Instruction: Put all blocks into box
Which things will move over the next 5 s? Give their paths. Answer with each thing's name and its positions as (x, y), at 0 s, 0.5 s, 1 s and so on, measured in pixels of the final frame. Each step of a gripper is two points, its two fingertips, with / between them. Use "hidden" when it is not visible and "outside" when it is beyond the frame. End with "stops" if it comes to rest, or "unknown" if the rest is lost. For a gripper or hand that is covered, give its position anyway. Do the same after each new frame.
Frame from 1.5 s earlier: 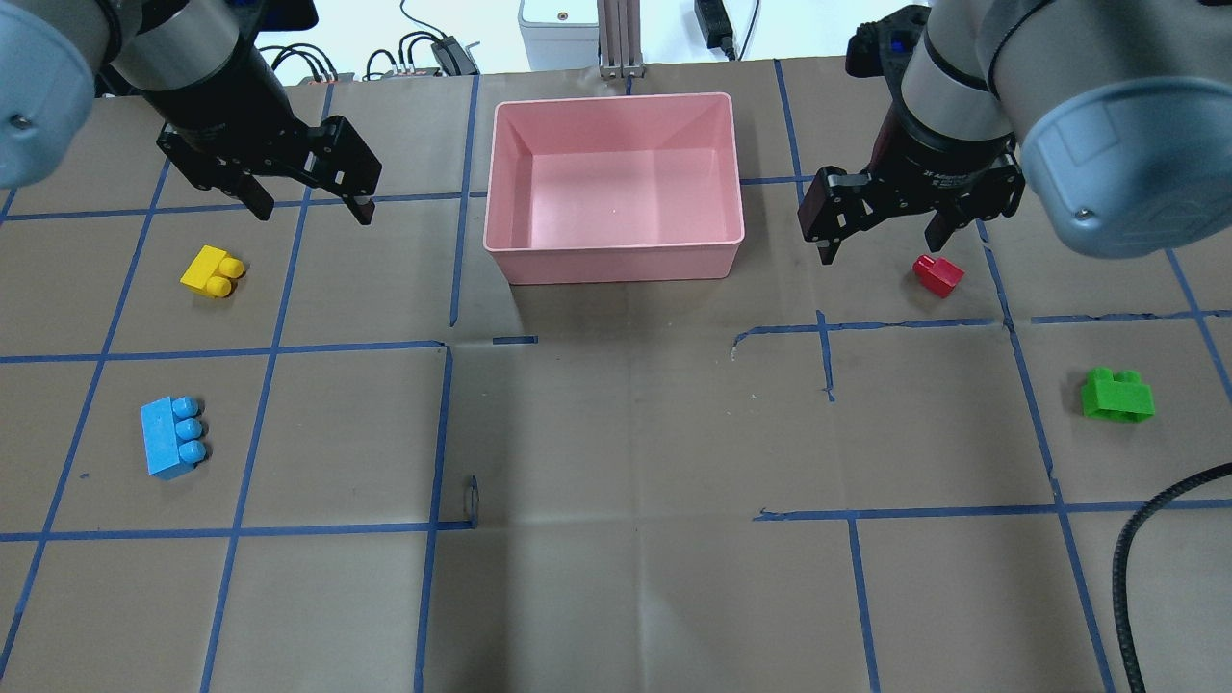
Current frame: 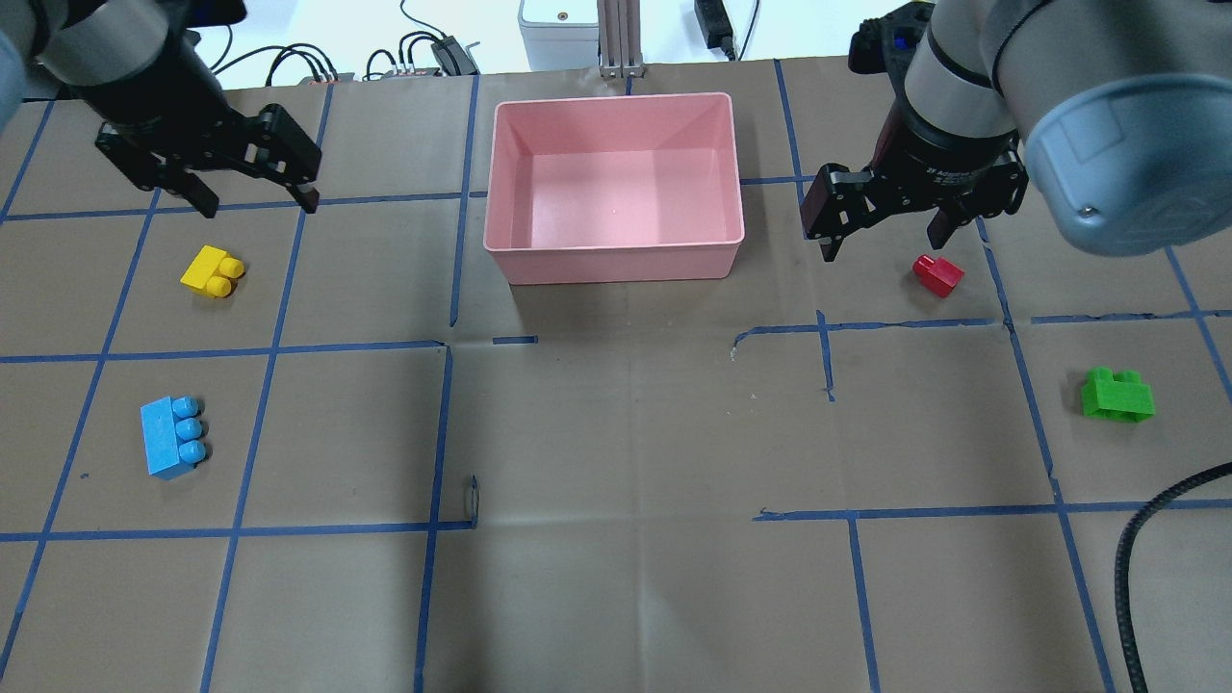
robot's left gripper: (223, 214)/(315, 209) (90, 225)/(185, 203) outside/(63, 236) outside/(76, 285) (61, 361)/(131, 316) (116, 391)/(180, 352) (148, 418)/(211, 384) (146, 437)/(209, 404) (149, 443)/(211, 413) (149, 448)/(206, 421) (167, 451)/(192, 439)
robot's right gripper: (828, 254)/(926, 244) (830, 256)/(928, 245) (853, 251)/(950, 243) (976, 245)/(1066, 229) (1053, 275)/(1132, 254) (1084, 325)/(1141, 289) (1103, 339)/(1124, 280) (1107, 376)/(1112, 315) (1117, 402)/(1120, 341) (1120, 406)/(1122, 344) (1109, 415)/(1110, 354)

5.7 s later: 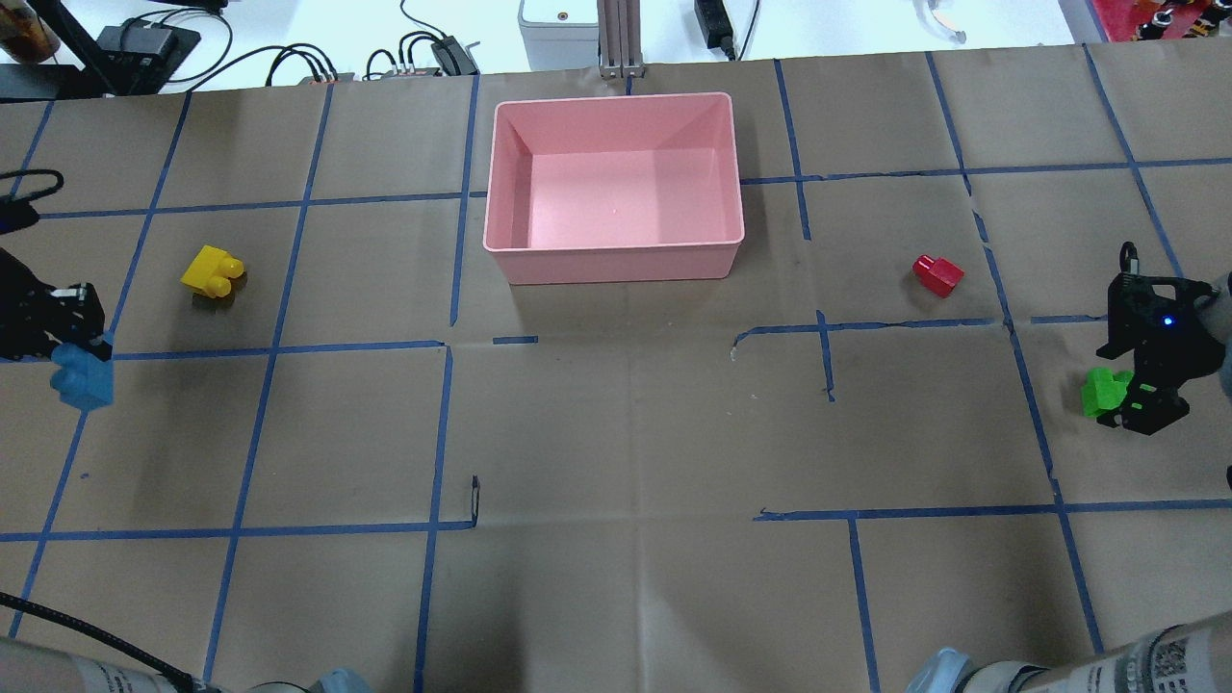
blue block: (83, 372) (112, 257) (269, 194) (425, 173) (554, 160) (579, 206) (591, 218) stops
green block: (1116, 395) (1116, 395) (1116, 395) (1116, 392) (1115, 389) (1116, 387) (1133, 367) (1134, 335) (1080, 252) (938, 164) (751, 130)
robot's left gripper: (88, 375)/(117, 366) (95, 242)/(126, 242) (260, 176)/(288, 178) (438, 147)/(465, 145) (541, 148)/(567, 146) (559, 162)/(589, 156) (519, 129)/(588, 109) (371, 91)/(445, 72) (189, 131)/(264, 120) (82, 183)/(148, 188) (126, 216)/(179, 228)
robot's right gripper: (1104, 421)/(1103, 359) (1093, 410)/(1090, 346) (1094, 413)/(1090, 349) (1111, 420)/(1107, 357) (1115, 413)/(1111, 361) (1116, 404)/(1113, 365) (1136, 382)/(1134, 352) (1143, 361)/(1141, 331) (1090, 271)/(1090, 240) (930, 163)/(938, 135) (714, 114)/(732, 92)

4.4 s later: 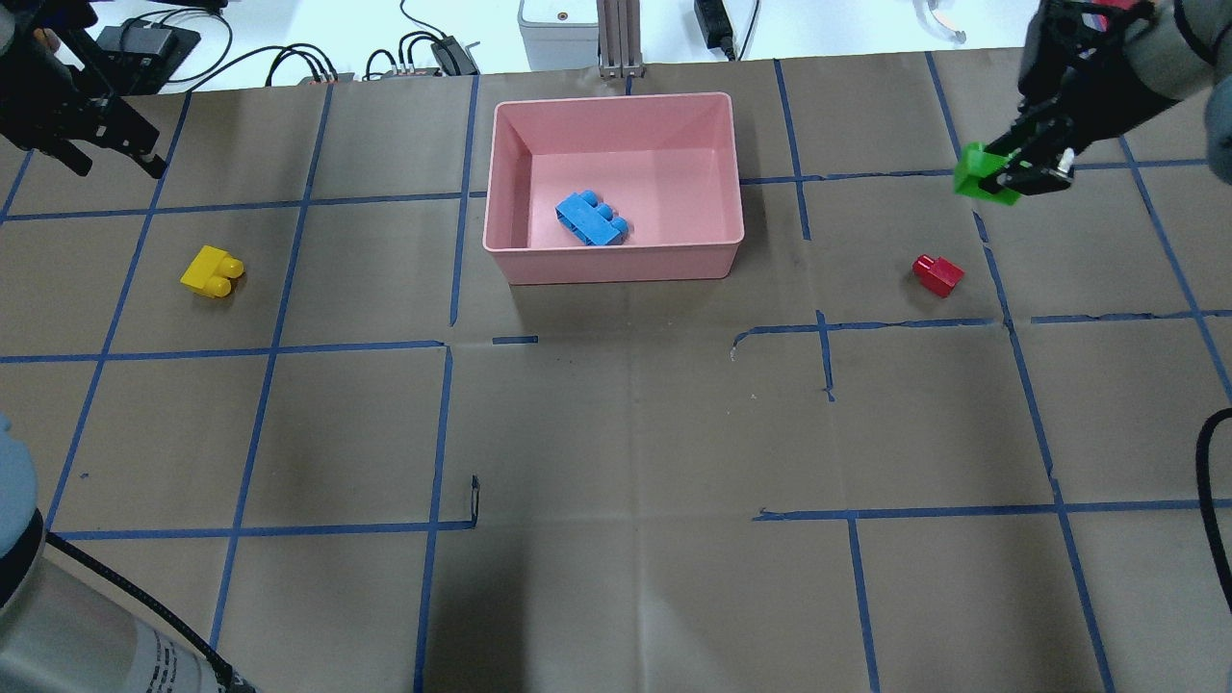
green block: (988, 173) (801, 139) (671, 128) (661, 167) (652, 207) (649, 221) stops
yellow block: (212, 271) (212, 271) (212, 271) (212, 271) (212, 271) (203, 268) (172, 234) (152, 164) (274, 115) (452, 119) (546, 152)
robot's left gripper: (95, 173)/(164, 173) (110, 207)/(166, 218) (167, 246)/(216, 263) (188, 268)/(237, 286) (196, 273)/(241, 290) (197, 269)/(229, 282) (165, 236)/(200, 249) (114, 171)/(156, 172) (253, 125)/(298, 115) (441, 123)/(483, 108) (535, 160)/(574, 144)
robot's right gripper: (983, 190)/(989, 160) (764, 119)/(779, 95) (646, 128)/(665, 108) (629, 143)/(670, 109) (692, 131)/(747, 98) (807, 135)/(875, 116) (896, 200)/(963, 178) (905, 264)/(954, 232) (915, 280)/(960, 245) (917, 286)/(960, 251) (926, 282)/(947, 265)

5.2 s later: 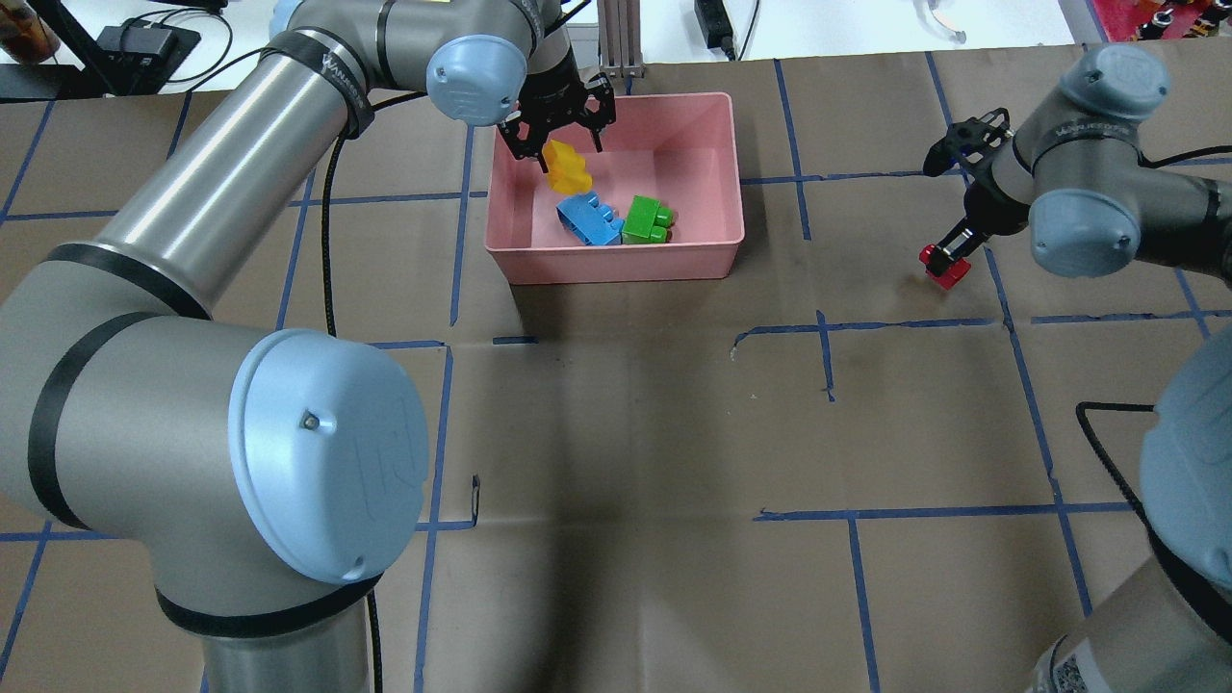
yellow block: (566, 167) (554, 164) (542, 160) stops
red block: (945, 264) (852, 222) (759, 179) (678, 158) (624, 182) (572, 158) stops
robot's left gripper: (545, 166)/(589, 148) (490, 137)/(556, 111) (326, 112)/(407, 98) (271, 162)/(361, 159) (259, 184)/(353, 185) stops
robot's right gripper: (934, 270)/(950, 257) (943, 203)/(962, 192) (808, 146)/(835, 145) (645, 151)/(672, 155) (610, 123)/(656, 130) (613, 119)/(683, 127) (675, 142)/(758, 136) (773, 243)/(868, 236) (806, 274)/(902, 271) (810, 266)/(907, 263) (808, 258)/(905, 256)

